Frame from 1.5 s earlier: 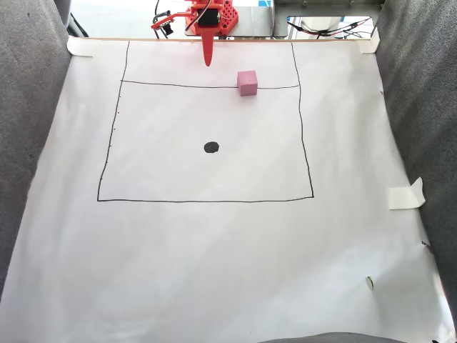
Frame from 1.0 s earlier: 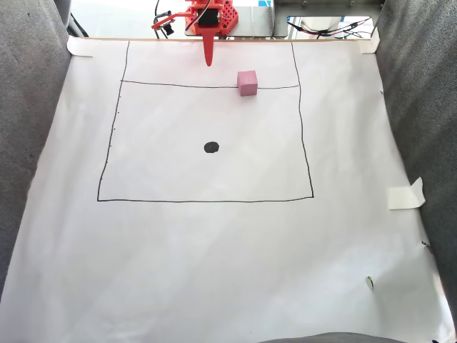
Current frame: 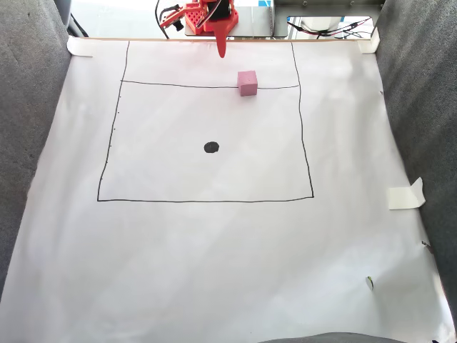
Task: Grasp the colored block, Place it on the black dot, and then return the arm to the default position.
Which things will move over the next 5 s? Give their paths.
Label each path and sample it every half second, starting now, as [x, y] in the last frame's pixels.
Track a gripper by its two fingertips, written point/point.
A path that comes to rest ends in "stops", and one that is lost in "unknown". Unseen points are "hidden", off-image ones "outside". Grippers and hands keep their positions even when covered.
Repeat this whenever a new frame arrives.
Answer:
pink cube block: [247, 83] [247, 83] [247, 83] [247, 83] [247, 83] [247, 83] [241, 79] [237, 96] [217, 114] [210, 116] [209, 125]
gripper: [222, 59]/[222, 59] [235, 49]/[236, 51] [245, 56]/[247, 65] [244, 60]/[249, 85] [239, 67]/[245, 95] [238, 67]/[242, 85] [235, 68]/[236, 76] [235, 87]/[233, 94] [219, 108]/[215, 115] [212, 109]/[207, 117] [210, 120]/[205, 127]

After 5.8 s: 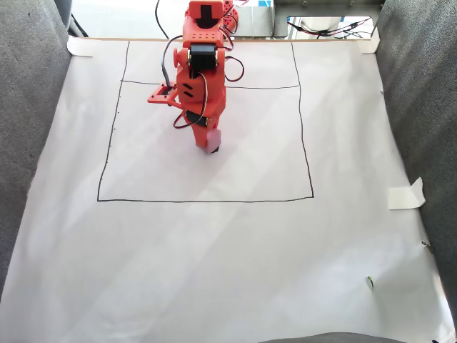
gripper: [211, 132]/[206, 138] [214, 132]/[209, 138] [212, 132]/[207, 138] [211, 132]/[206, 139] [211, 131]/[199, 148] [219, 109]/[199, 145] [229, 62]/[215, 90] [214, 38]/[214, 38] [211, 29]/[211, 29] [205, 60]/[205, 60] [205, 77]/[205, 77]

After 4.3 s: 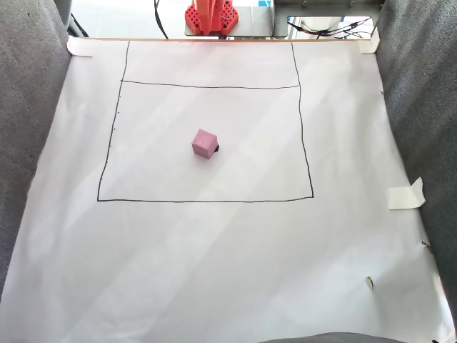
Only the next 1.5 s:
gripper: [205, 41]/[205, 41] [202, 77]/[202, 77] [208, 75]/[208, 75] [209, 75]/[209, 75]

